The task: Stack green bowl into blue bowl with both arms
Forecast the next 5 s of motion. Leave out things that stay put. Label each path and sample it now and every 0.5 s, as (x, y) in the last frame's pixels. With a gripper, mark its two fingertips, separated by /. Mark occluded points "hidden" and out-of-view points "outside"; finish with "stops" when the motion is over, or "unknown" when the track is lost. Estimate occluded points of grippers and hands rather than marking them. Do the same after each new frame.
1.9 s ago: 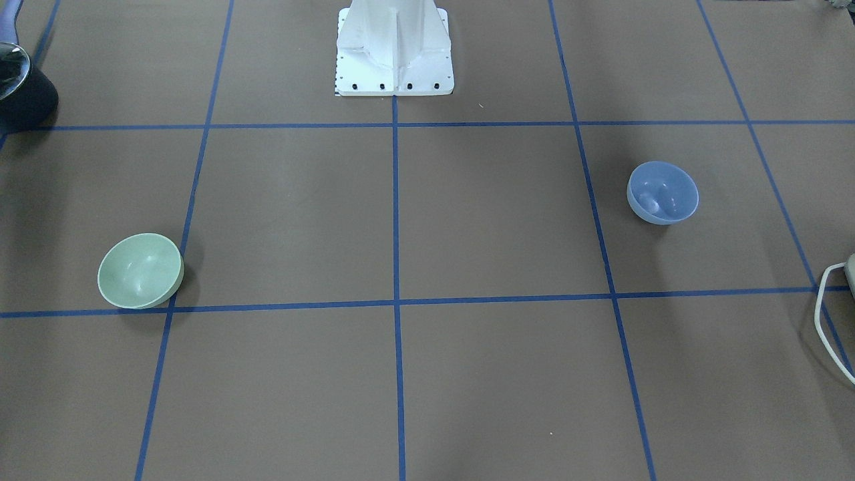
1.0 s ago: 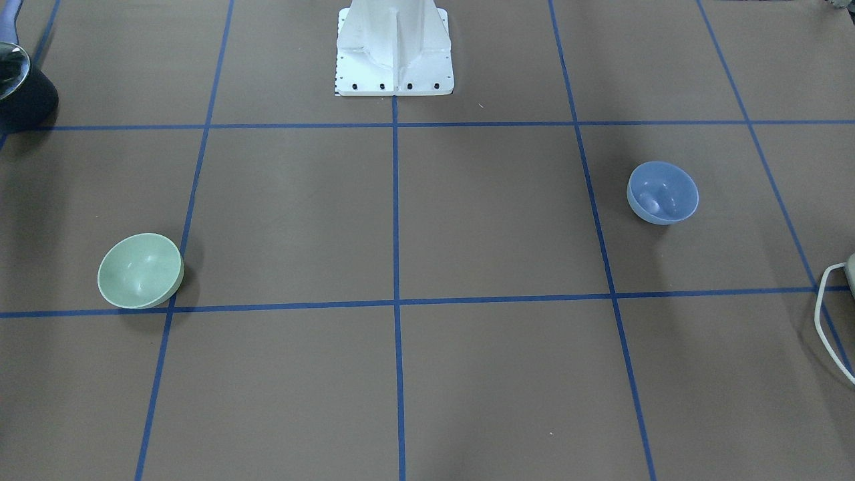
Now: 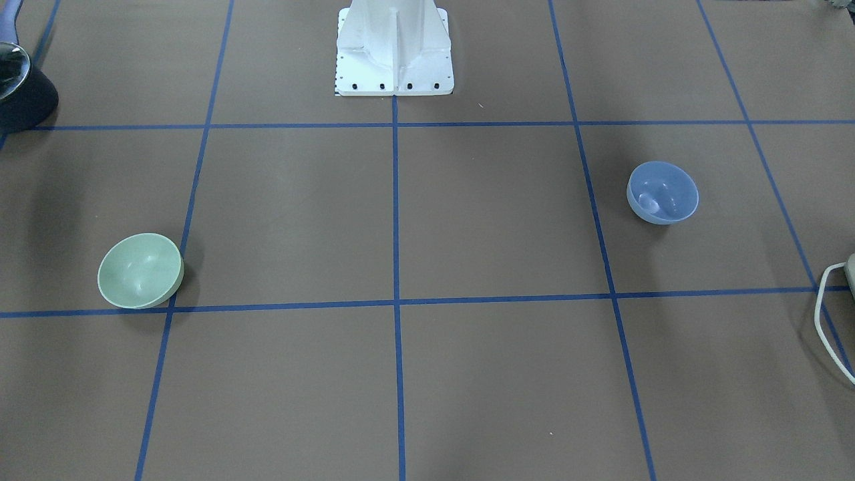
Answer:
blue bowl: (663, 194) (663, 194) (663, 194) (663, 194) (663, 194) (663, 194) (663, 194) (659, 193) (654, 193) (650, 192) (640, 183)
robot's left gripper: outside outside (834, 211)/(792, 197) (775, 209)/(736, 196) (727, 209)/(689, 197) (706, 209)/(669, 198) (705, 209)/(667, 198) (703, 209)/(667, 198) (691, 210)/(671, 203) (674, 206)/(669, 204) (669, 204)/(667, 203)
robot's right gripper: outside (3, 285)/outside (42, 277)/outside (69, 269)/(11, 281) (94, 267)/(37, 278) (108, 268)/(53, 279) (111, 286)/(59, 299) (126, 286)/(76, 298) (121, 289)/(99, 294) (122, 287)/(119, 288) (127, 282)/(125, 282)

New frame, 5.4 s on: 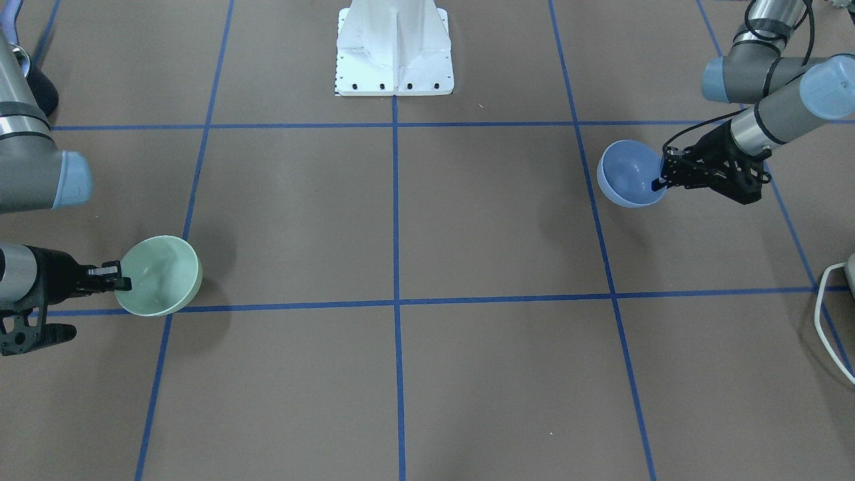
green bowl: (159, 275) (182, 280) (213, 274) (238, 269) (244, 267) (247, 266) (246, 266) (247, 265) (268, 256) (290, 247) (311, 237)
blue bowl: (632, 174) (576, 176) (490, 185) (420, 193) (404, 199) (396, 201) stops
robot's left gripper: (653, 190)/(652, 189) (605, 191)/(603, 191) (506, 189)/(504, 188) (442, 206)/(440, 206) (429, 211)/(427, 211) (427, 209)/(425, 208) (426, 208)/(425, 207) (426, 207)/(424, 207) (441, 208)/(411, 201) (458, 199)/(415, 187) (527, 208)/(484, 196)
robot's right gripper: (130, 285)/(128, 285) (150, 292)/(148, 292) (189, 290)/(186, 291) (211, 279)/(208, 280) (216, 277)/(214, 278) (216, 277)/(214, 278) (215, 277)/(213, 278) (215, 278)/(213, 278) (215, 278)/(212, 278) (221, 276)/(219, 277) (286, 245)/(284, 246)

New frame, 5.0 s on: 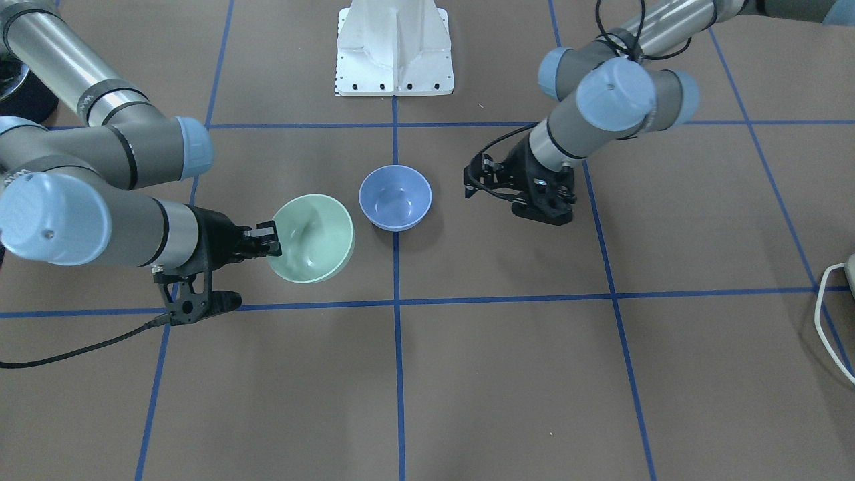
green bowl: (310, 238) (341, 217) (371, 197) (402, 176) (400, 179) (397, 184) (396, 190) stops
robot's left gripper: (523, 207)/(480, 195) (666, 230)/(622, 216) (771, 232)/(725, 217) (829, 231)/(780, 216) outside outside stops
robot's right gripper: (284, 246)/(282, 247) (348, 219)/(345, 220) (360, 203)/(357, 204) (372, 184)/(369, 184) (368, 186)/(366, 187) (365, 193)/(362, 194) (362, 201)/(360, 201) (364, 199)/(362, 200) (363, 200)/(360, 201) (376, 194)/(347, 202) (346, 214)/(297, 226)

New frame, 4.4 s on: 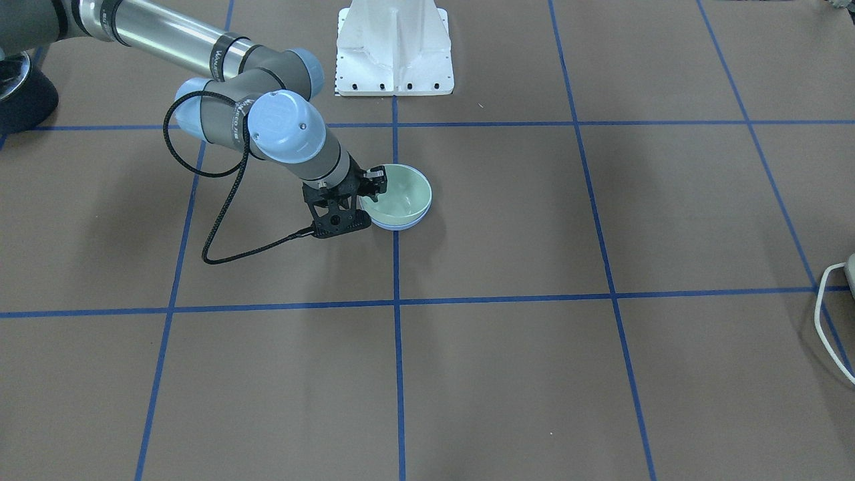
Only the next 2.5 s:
robot's right gripper: (374, 196)/(349, 203) (360, 206)/(312, 218) (181, 284)/(125, 295) outside outside outside

